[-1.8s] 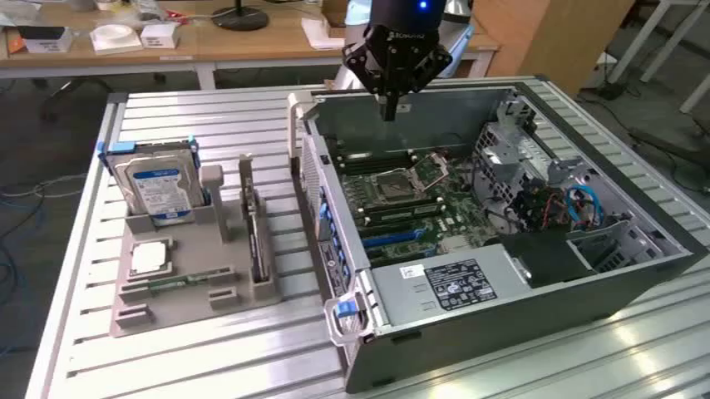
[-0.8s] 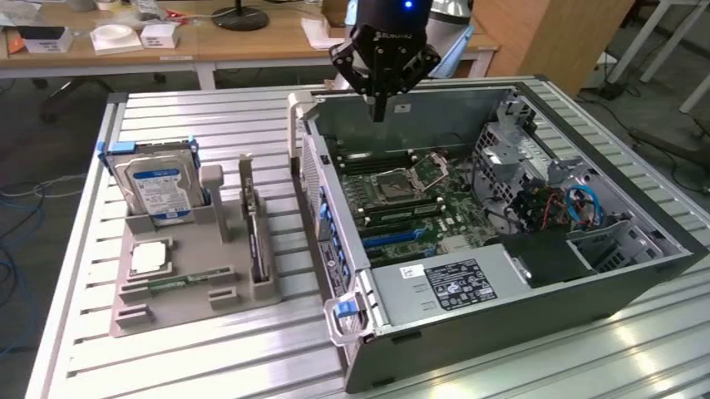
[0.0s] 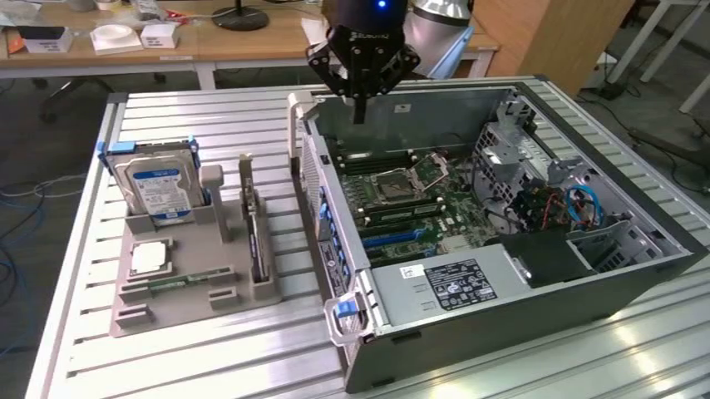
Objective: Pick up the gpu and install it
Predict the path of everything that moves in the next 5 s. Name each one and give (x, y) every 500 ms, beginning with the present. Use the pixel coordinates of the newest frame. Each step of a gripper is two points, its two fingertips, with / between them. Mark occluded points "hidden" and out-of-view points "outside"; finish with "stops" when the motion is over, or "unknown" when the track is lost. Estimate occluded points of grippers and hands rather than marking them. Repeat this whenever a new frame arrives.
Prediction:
gripper: (355, 122)/(354, 122) (344, 123)/(344, 123) (331, 124)/(331, 124) (320, 125)/(320, 125) (308, 127)/(308, 127) (295, 128)/(294, 128) (280, 129)/(279, 129) (264, 131)/(264, 131) (247, 133)/(247, 133) (230, 134)/(230, 135) (228, 135)/(228, 135)

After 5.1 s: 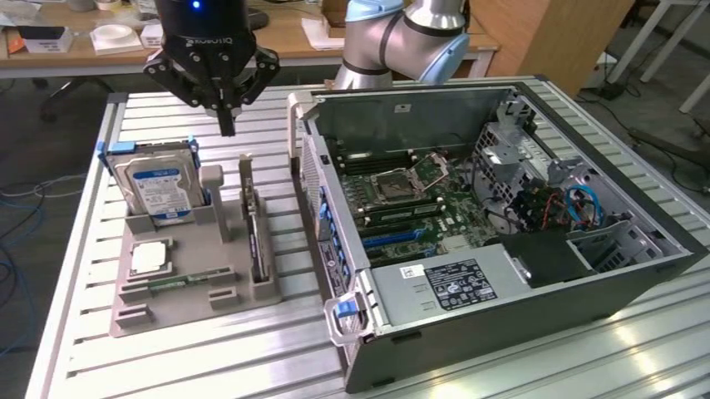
gripper: (228, 135)/(228, 135) (228, 135)/(228, 135) (228, 135)/(228, 135) (234, 134)/(222, 135) (242, 134)/(214, 135) (245, 133)/(210, 135) (247, 134)/(207, 137) (246, 136)/(206, 139) (246, 142)/(206, 146) (247, 150)/(207, 154) (249, 161)/(209, 165)

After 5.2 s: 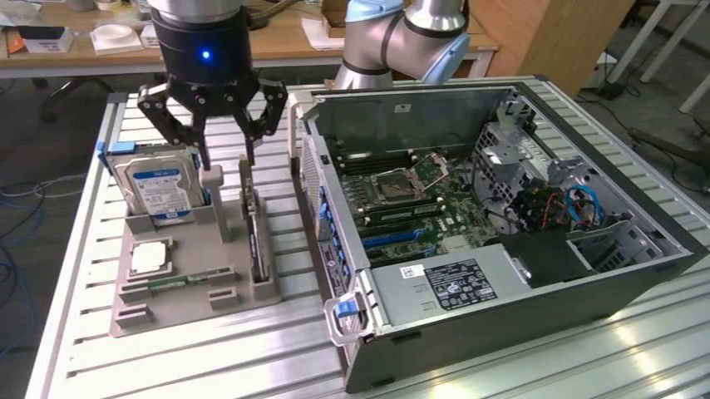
gripper: (249, 165)/(210, 169) (250, 174)/(211, 179) (251, 182)/(213, 187) (256, 185)/(218, 190) (259, 190)/(221, 195) (260, 196)/(223, 201) (261, 201)/(224, 207) (262, 207)/(226, 212) (265, 211)/(230, 217) (266, 216)/(231, 221) (267, 220)/(232, 226)

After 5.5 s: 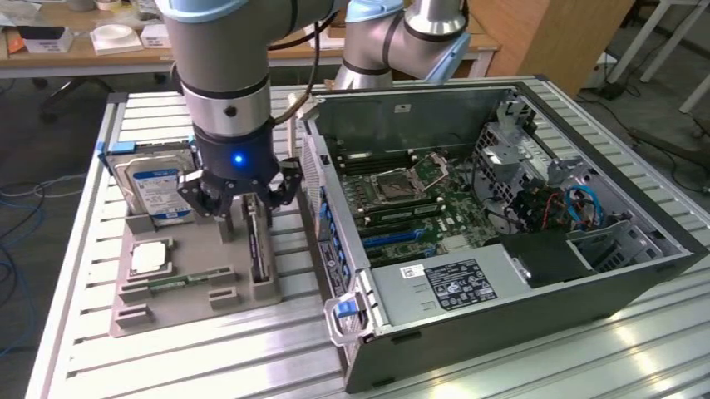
gripper: (267, 224)/(233, 230) (268, 229)/(234, 234) (268, 233)/(235, 238) stops

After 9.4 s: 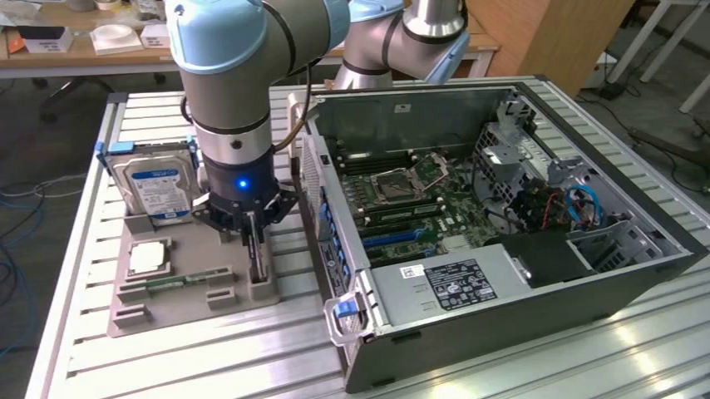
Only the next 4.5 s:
graphics card: (253, 232) (251, 225) (249, 217) (247, 206) (246, 196) (245, 186) (244, 176) (243, 166) (242, 157) (241, 148)
gripper: (259, 240)/(247, 243) (258, 235)/(246, 237) (257, 225)/(244, 227) (255, 214)/(242, 216) (254, 204)/(240, 206) (253, 193)/(239, 195) (252, 183)/(237, 185) (251, 175)/(236, 177) (251, 165)/(236, 167) (251, 158)/(235, 160)

